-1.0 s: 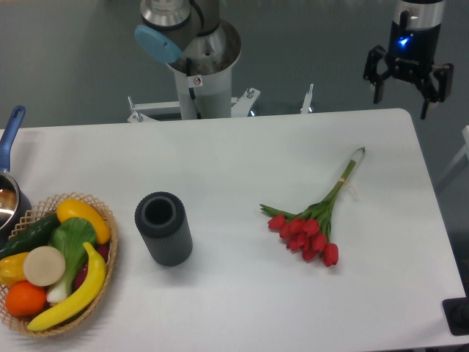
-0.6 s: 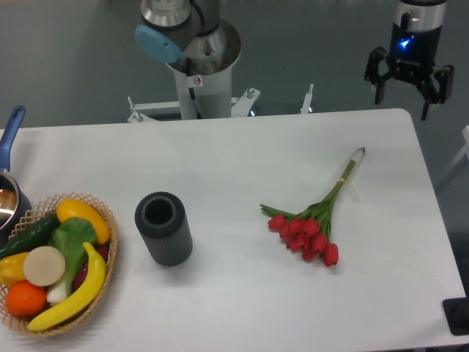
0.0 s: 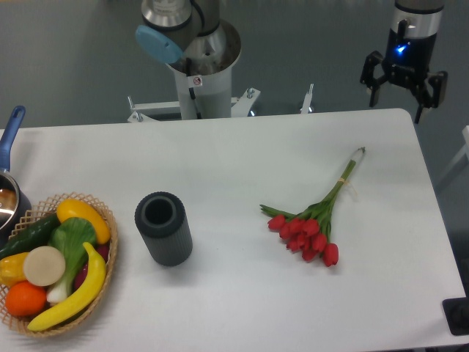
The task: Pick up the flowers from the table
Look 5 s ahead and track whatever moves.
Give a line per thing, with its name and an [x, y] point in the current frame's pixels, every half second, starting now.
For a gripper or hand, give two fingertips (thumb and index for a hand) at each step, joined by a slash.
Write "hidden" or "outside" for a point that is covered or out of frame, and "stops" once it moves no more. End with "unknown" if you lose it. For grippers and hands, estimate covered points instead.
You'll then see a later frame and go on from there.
gripper: [417, 120]/[375, 105] [407, 132]/[365, 118] [378, 153]/[338, 136] [360, 174]/[324, 157] [348, 191]/[315, 171] [347, 204]/[315, 183] [340, 210]/[310, 189] [340, 214]/[310, 192] [336, 213]/[311, 196] [334, 211]/[316, 199] [331, 209]/[320, 201]

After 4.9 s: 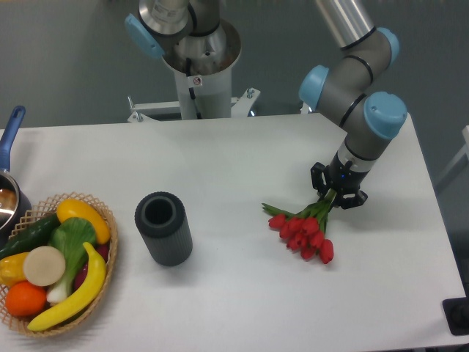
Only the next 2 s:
bunch of red tulips: [313, 216] [316, 216] [326, 218] [348, 219] [380, 200]
thin dark pen: hidden hidden hidden [195, 338] [191, 256]
human hand: outside outside outside [158, 346]/[182, 318] [148, 260]/[199, 235]
gripper: [331, 209]/[319, 201] [332, 207]/[323, 201] [344, 205]/[335, 199] [365, 209]/[353, 204] [389, 193]/[375, 189]

